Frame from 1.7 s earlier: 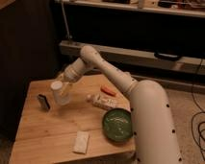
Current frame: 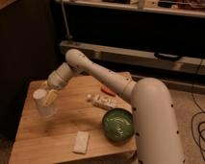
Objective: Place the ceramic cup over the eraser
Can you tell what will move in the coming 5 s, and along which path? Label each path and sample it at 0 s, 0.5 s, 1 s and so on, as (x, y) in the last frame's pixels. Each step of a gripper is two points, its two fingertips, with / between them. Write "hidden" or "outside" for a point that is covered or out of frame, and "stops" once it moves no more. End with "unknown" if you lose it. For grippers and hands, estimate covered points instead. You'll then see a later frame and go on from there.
white ceramic cup: (45, 104) (42, 97) (37, 87) (38, 86) (39, 85) (40, 86) (40, 87) (41, 88) (41, 89) (41, 91) (41, 92)
robot's right gripper: (39, 99)/(39, 98) (36, 93)/(35, 91) (31, 84)/(30, 83) (31, 82)/(30, 80) (34, 81)/(33, 79) (35, 82)/(34, 81) (35, 84)/(34, 82) (35, 85)/(34, 84) (34, 87)/(33, 86) (35, 87)/(34, 87) (34, 89)/(33, 88)

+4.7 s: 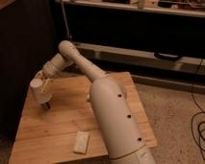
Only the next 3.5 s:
white ceramic cup: (41, 91) (41, 93) (40, 94) (41, 95) (41, 97) (42, 99) (42, 100) (42, 102)
robot's right gripper: (35, 88)/(34, 87) (34, 89)/(34, 88) (34, 90)/(33, 89) (35, 92)/(34, 91) (35, 94)/(34, 93) (36, 98)/(32, 92) (41, 104)/(30, 89) (43, 106)/(30, 87)

